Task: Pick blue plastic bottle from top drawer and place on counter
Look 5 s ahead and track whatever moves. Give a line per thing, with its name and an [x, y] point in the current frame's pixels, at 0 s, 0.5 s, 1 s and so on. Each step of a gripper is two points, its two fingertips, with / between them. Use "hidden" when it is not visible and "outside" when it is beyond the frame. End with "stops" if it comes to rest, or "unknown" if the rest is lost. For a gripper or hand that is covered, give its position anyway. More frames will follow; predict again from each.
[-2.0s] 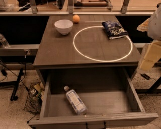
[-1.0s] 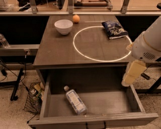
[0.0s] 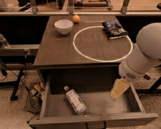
clear plastic bottle with blue label: [76, 101] [76, 101] [76, 101] [76, 101] [76, 101] [76, 101] [76, 101] [81, 98] [85, 93] [92, 88] [100, 84]
robot gripper with yellow fingers: [112, 99]/[121, 69] [100, 105]/[111, 77] [88, 112]/[100, 85] [75, 115]/[89, 90] [60, 112]/[77, 88] [61, 106]/[78, 88] [66, 102]/[77, 93] [72, 99]/[81, 91] [75, 94]/[84, 86] [82, 89]/[90, 81] [90, 87]/[96, 77]

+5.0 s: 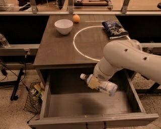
clear plastic bottle with blue label: [100, 84] [108, 81] [113, 74] [112, 68] [112, 50] [106, 35] [99, 26] [96, 24] [96, 19] [96, 16] [96, 20]
robot gripper with yellow fingers: [90, 87]/[96, 77] [99, 85]/[100, 72] [105, 80]/[103, 65] [105, 74]/[102, 59] [103, 56]/[102, 41] [99, 40]/[100, 23] [93, 30]/[95, 13] [90, 28]/[94, 11] [91, 24]/[95, 7] [90, 19]/[98, 4] [90, 21]/[99, 9]

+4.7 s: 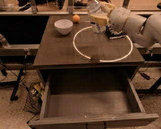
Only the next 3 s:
clear plastic bottle with blue label: [96, 15] [96, 22] [96, 27] [97, 32] [98, 34] stops
robot gripper with yellow fingers: [90, 17]/[98, 4] [90, 23]/[100, 12] [91, 29]/[100, 18] [93, 33]/[102, 22] [101, 36]/[115, 20] [113, 38]/[134, 15] [125, 41]/[152, 10]

